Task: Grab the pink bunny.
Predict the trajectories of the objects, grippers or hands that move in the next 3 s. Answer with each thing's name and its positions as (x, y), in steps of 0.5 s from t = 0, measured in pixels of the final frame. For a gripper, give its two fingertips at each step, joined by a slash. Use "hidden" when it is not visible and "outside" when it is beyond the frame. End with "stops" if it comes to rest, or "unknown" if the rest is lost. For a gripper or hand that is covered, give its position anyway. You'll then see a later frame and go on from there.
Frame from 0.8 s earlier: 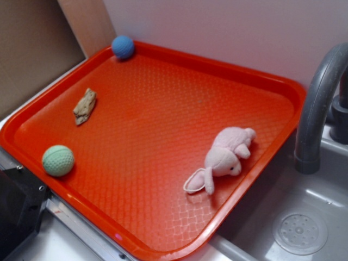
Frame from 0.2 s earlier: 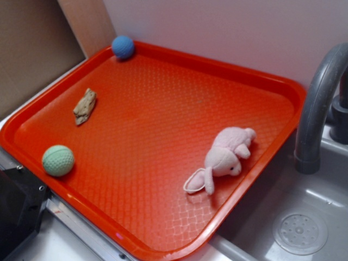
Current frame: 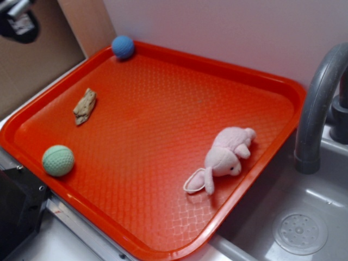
pink plush bunny: (224, 157) (224, 157) (225, 157) (227, 157) (228, 158) (182, 107) (135, 56)
black robot gripper: (0, 26)/(22, 40) (110, 83)/(146, 102) (182, 122)/(225, 145) (198, 137)/(235, 160) (214, 152)/(246, 175) (168, 102)/(201, 120) (123, 52)/(156, 65)

